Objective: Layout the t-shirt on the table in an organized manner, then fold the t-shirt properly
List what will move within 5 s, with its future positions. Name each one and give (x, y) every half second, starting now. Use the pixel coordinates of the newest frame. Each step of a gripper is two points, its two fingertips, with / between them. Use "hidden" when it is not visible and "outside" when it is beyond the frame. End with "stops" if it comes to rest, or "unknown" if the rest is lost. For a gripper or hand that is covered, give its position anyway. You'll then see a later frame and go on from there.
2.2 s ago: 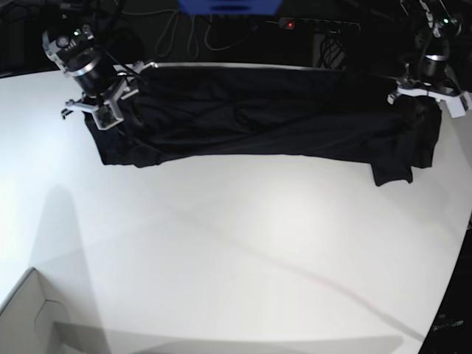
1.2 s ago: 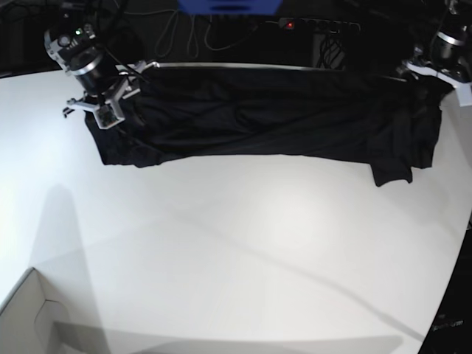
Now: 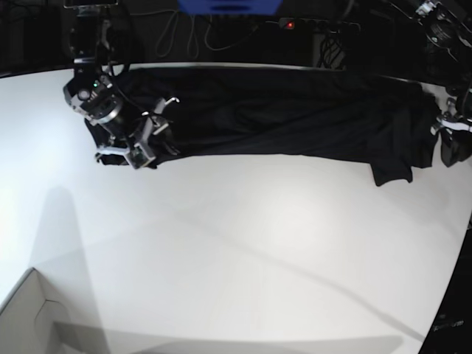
robot's left gripper: (458, 159)/(446, 163) (458, 160)/(446, 164) (459, 161)/(447, 165) (460, 166)/(448, 170) (462, 162)/(450, 167) (428, 174)/(407, 187) (420, 173)/(396, 185) (406, 174)/(389, 181) (407, 165)/(386, 174) (401, 164)/(401, 164) (431, 168)/(430, 168)
robot's right gripper: (175, 150)/(156, 163) (173, 145)/(157, 155) (146, 145)/(145, 145) (130, 109)/(129, 109) (123, 105)/(122, 106) (124, 102)/(123, 103) stops

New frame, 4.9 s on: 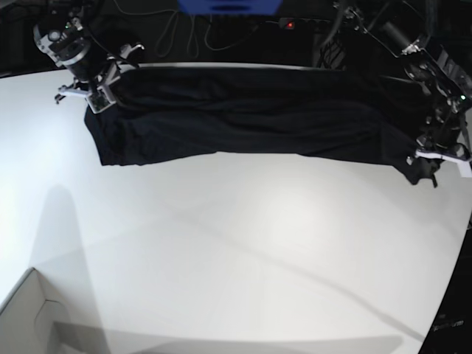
robot's left gripper: (425, 172)/(424, 172) (445, 134)/(444, 135) (438, 121)/(437, 122) (438, 121)/(437, 121) (438, 120)/(437, 121) (438, 121)/(438, 121) (439, 122)/(438, 122) (443, 124)/(442, 125) (437, 116)/(433, 119) (444, 106)/(427, 122) (460, 124)/(439, 138)
robot's right gripper: (125, 102)/(123, 102) (125, 102)/(124, 102) (142, 99)/(141, 100) (158, 108)/(140, 119) (145, 107)/(124, 122) (145, 115)/(126, 128) (134, 118)/(133, 119) (108, 119)/(107, 120) (109, 110)/(108, 111) (110, 110)/(109, 110) (115, 108)/(115, 109)

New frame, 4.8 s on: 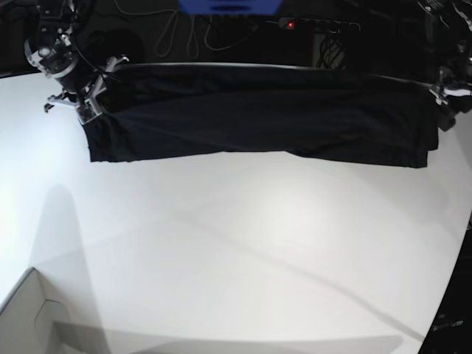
black t-shirt: (260, 115) (260, 115) (260, 115) (261, 115) (262, 116) (274, 119) (285, 118) (262, 117) (251, 116) (244, 116) (233, 116)
robot's left gripper: (462, 113)/(442, 127) (443, 125)/(421, 138) (427, 132)/(406, 144) (416, 137)/(412, 140) (426, 147)/(423, 148) (441, 166)/(438, 168) (455, 156)/(451, 158) (381, 155)/(377, 156) (305, 145)/(300, 144) (278, 147)/(272, 145) (247, 142)/(242, 140)
robot's right gripper: (110, 110)/(109, 110) (113, 108)/(113, 109) (113, 108)/(113, 109) (113, 110)/(112, 110) (113, 109)/(113, 110) (123, 117)/(110, 124) (134, 119)/(118, 127) (136, 114)/(120, 122) (136, 114)/(120, 122) (137, 110)/(120, 118) (137, 110)/(120, 117)

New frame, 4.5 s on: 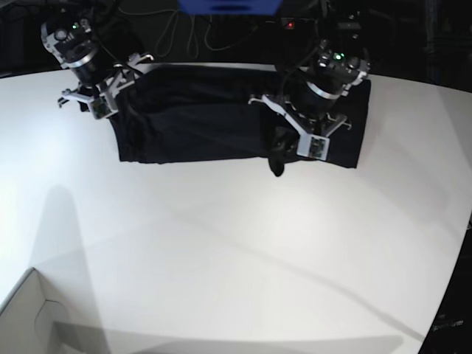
black t-shirt: (244, 116) (233, 116) (222, 116) (217, 116) stops
robot's left gripper: (278, 147)/(272, 145) (247, 142)/(242, 140) (232, 143)/(227, 142) (227, 149)/(212, 142) (256, 151)/(246, 146) (323, 142)/(316, 141) (323, 144)/(316, 144) (323, 144)/(316, 144) (332, 153)/(325, 153) (359, 160)/(352, 161) (398, 149)/(391, 150)
robot's right gripper: (137, 110)/(120, 118) (137, 110)/(120, 117) (137, 109)/(121, 117) (137, 109)/(121, 117) (136, 110)/(119, 117) (159, 117)/(142, 126) (286, 105)/(270, 119) (241, 96)/(226, 106) (202, 98)/(186, 107) (156, 118)/(138, 124) (123, 125)/(94, 125)

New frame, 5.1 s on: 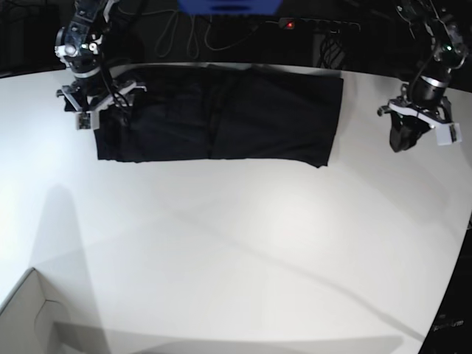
black t-shirt: (217, 116) (218, 116) (219, 116) (221, 116) (232, 115) (252, 116) (276, 119) (292, 122) (295, 127) stops
robot's left gripper: (400, 146)/(393, 147) (405, 138)/(398, 139) (405, 138)/(398, 139) (405, 138)/(398, 140) (405, 138)/(398, 140) (399, 124)/(393, 126) (392, 118)/(386, 120) (366, 117)/(359, 117) (356, 116)/(349, 115) (356, 111)/(349, 111) (357, 111)/(350, 111)
robot's right gripper: (128, 120)/(99, 121) (118, 121)/(90, 120) (115, 124)/(87, 122) (126, 122)/(119, 122) (131, 129)/(128, 130) (204, 126)/(200, 127) (298, 127)/(295, 130) (324, 141)/(321, 144) (358, 131)/(356, 134) (351, 148)/(349, 151) (366, 123)/(357, 146)

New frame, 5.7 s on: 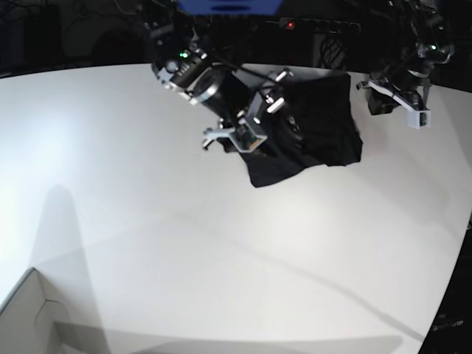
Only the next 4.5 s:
black t-shirt: (296, 128) (296, 128) (295, 128) (295, 128) (295, 128) (295, 128) (298, 128) (311, 121) stops
robot's left gripper: (378, 111)/(371, 112) (395, 126)/(387, 127) (372, 98)/(356, 100) (336, 97)/(317, 96) (328, 100)/(311, 101) (322, 102)/(322, 102) (349, 89)/(349, 89) (366, 85)/(366, 85) (381, 79)/(363, 82) (405, 127)/(383, 130)
robot's right gripper: (299, 135)/(276, 153) (295, 123)/(273, 140) (259, 123)/(237, 140) (247, 112)/(225, 129) (234, 106)/(212, 123) (231, 105)/(209, 122) (231, 104)/(209, 120) stops

